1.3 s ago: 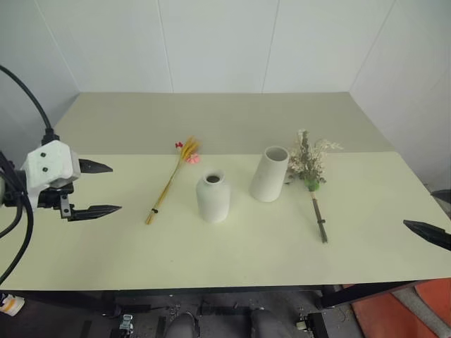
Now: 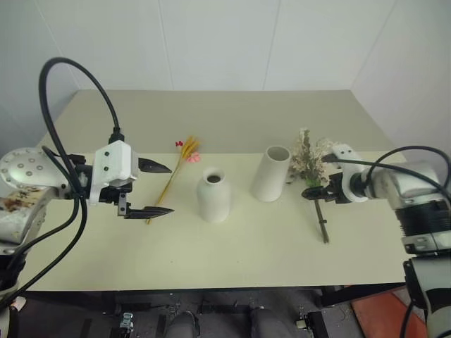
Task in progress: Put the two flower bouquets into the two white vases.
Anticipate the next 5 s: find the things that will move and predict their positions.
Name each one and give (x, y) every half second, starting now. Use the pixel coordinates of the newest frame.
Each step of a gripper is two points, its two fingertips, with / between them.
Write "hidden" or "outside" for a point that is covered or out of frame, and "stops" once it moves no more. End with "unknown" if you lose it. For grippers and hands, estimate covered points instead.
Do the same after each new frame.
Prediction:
pink rose and cream flower bouquet: (311, 176) (318, 145) (337, 64) (338, 49) (318, 63) (286, 88) (272, 104) (273, 108) stops
yellow wheat bouquet with pink flowers: (175, 175) (175, 175) (175, 175) (175, 175) (175, 175) (175, 175) (175, 175) (175, 175) (180, 173) (187, 63) (189, 40)
left gripper: (172, 172)/(175, 210) (171, 176)/(174, 214) (172, 172)/(176, 210) (168, 171)/(172, 209) (163, 172)/(169, 209) (141, 163)/(155, 194) (143, 159)/(163, 178) (168, 160)/(187, 176) (174, 171)/(182, 177) (185, 83)/(191, 85) (197, 70)/(202, 72)
right gripper: (321, 159)/(302, 194) (321, 152)/(310, 172) (327, 106)/(319, 110) (314, 90)/(307, 91) (292, 101)/(285, 102) (291, 127)/(271, 134) (306, 153)/(282, 173) (309, 166)/(288, 192) (314, 168)/(291, 193) (321, 171)/(297, 195) (322, 181)/(299, 204)

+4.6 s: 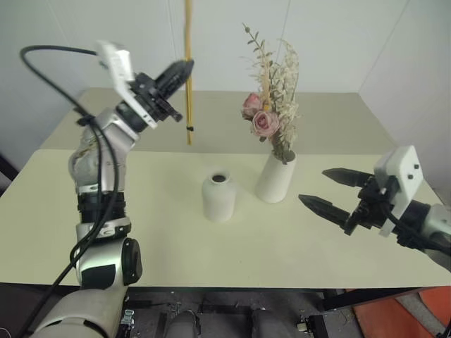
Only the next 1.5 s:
yellow wheat bouquet with pink flowers: (188, 35) (190, 41) (216, 70) (228, 134)
left gripper: (188, 61)/(194, 62) (199, 72)/(204, 74) (218, 101)/(223, 104) (221, 123)/(228, 138)
right gripper: (322, 172)/(298, 196) (322, 183)/(299, 206) (328, 184)/(303, 207) (330, 182)/(305, 206)

